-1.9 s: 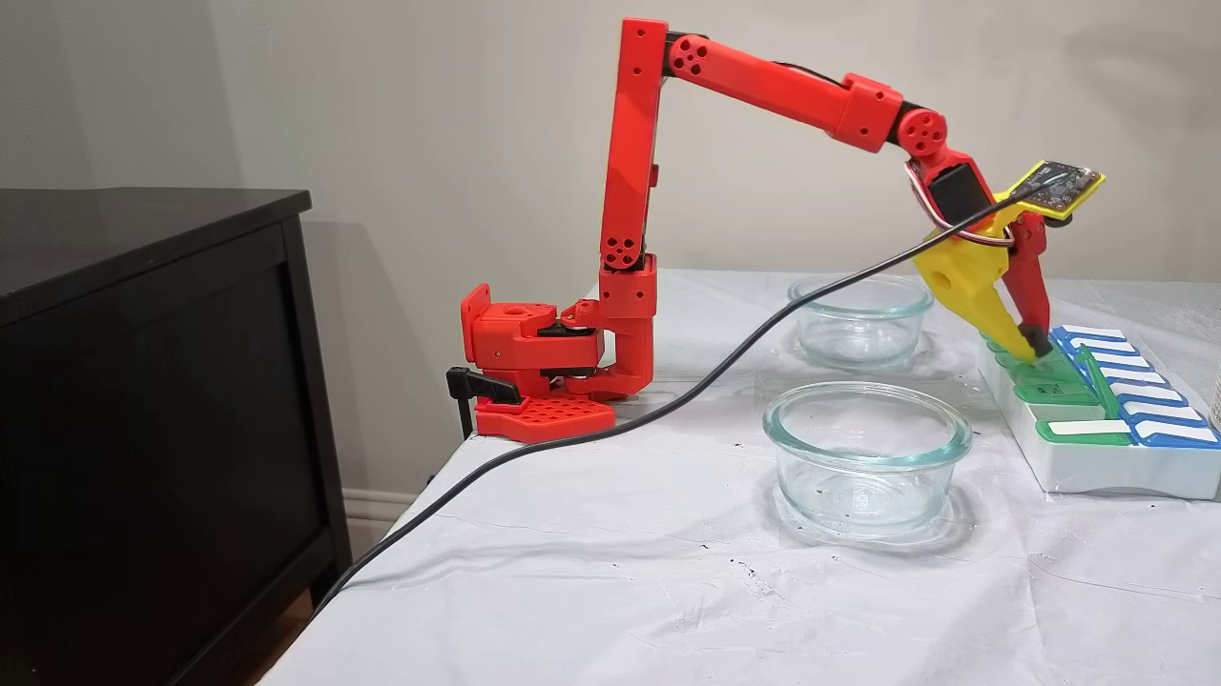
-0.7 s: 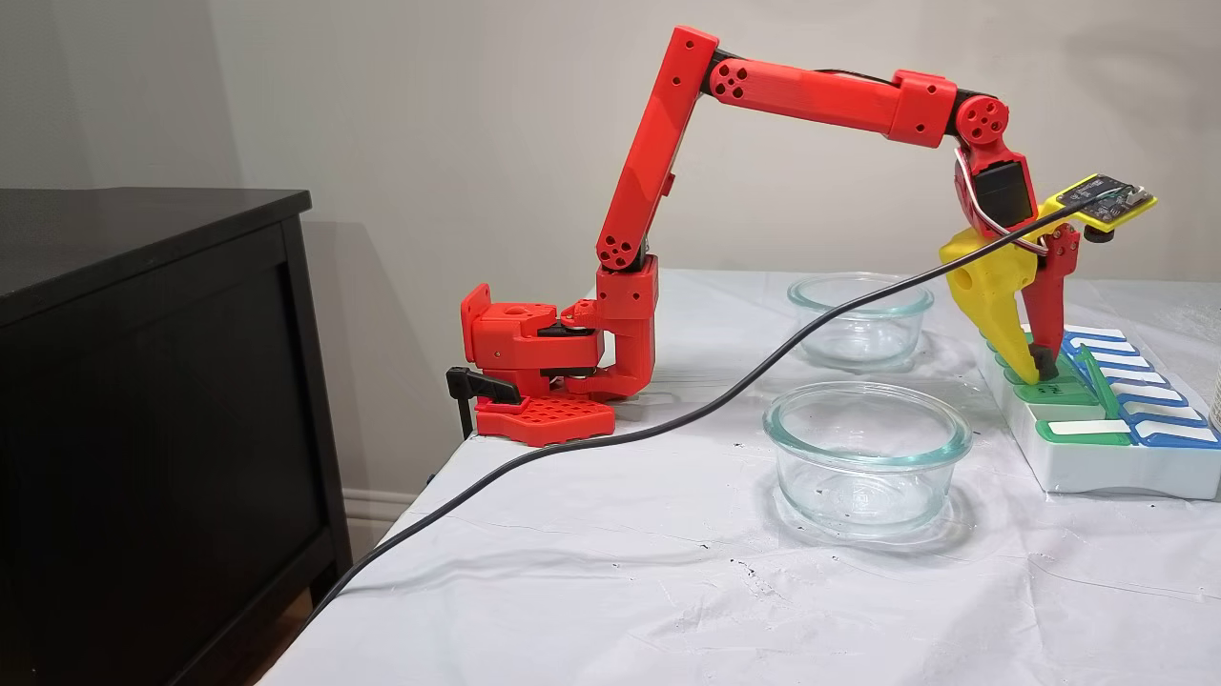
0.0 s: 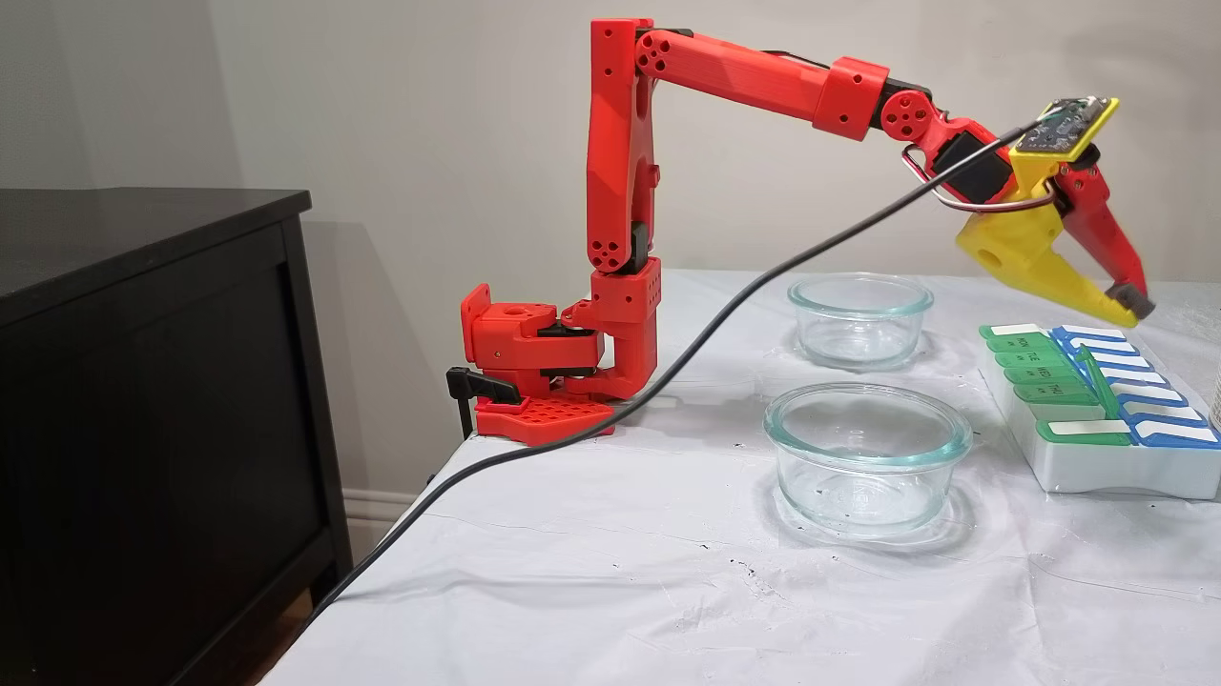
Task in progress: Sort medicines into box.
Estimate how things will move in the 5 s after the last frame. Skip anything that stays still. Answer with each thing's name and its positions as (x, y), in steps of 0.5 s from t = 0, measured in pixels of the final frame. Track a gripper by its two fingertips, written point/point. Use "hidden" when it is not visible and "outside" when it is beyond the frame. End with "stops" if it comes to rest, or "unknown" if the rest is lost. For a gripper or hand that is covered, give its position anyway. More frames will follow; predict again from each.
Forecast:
green pill box lid (FRI): (1099, 383) (1095, 385) (1086, 390) (1076, 395) (1071, 403) stops
yellow and red gripper: (1131, 326)/(1148, 311) (1084, 368)/(1101, 358) (1067, 376)/(1084, 367) (1051, 383)/(1068, 376) (1042, 400)/(1060, 393) (1033, 390)/(1052, 381) (993, 302)/(1010, 290) (855, 367)/(870, 356) (776, 398)/(791, 391) (757, 404)/(773, 398) (770, 404)/(787, 398)

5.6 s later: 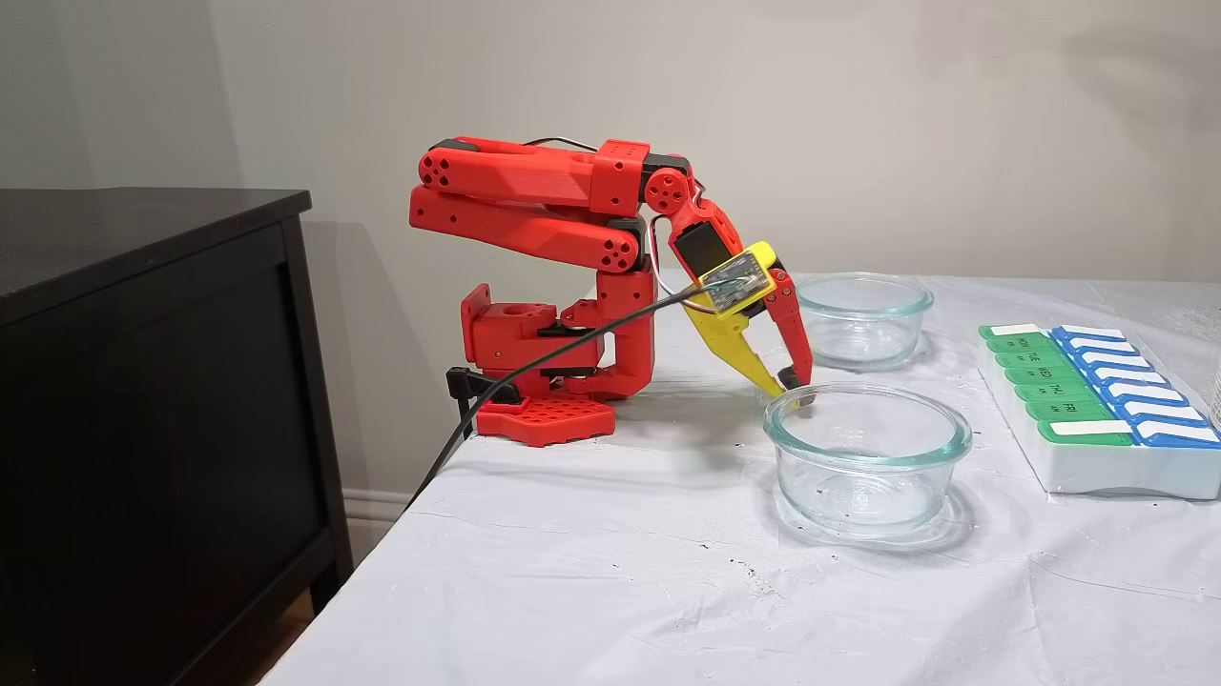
yellow and red gripper: (786, 404)/(805, 398) (765, 405)/(782, 399) (767, 399)/(783, 393) (775, 393)/(790, 386) (752, 400)/(767, 394) stops

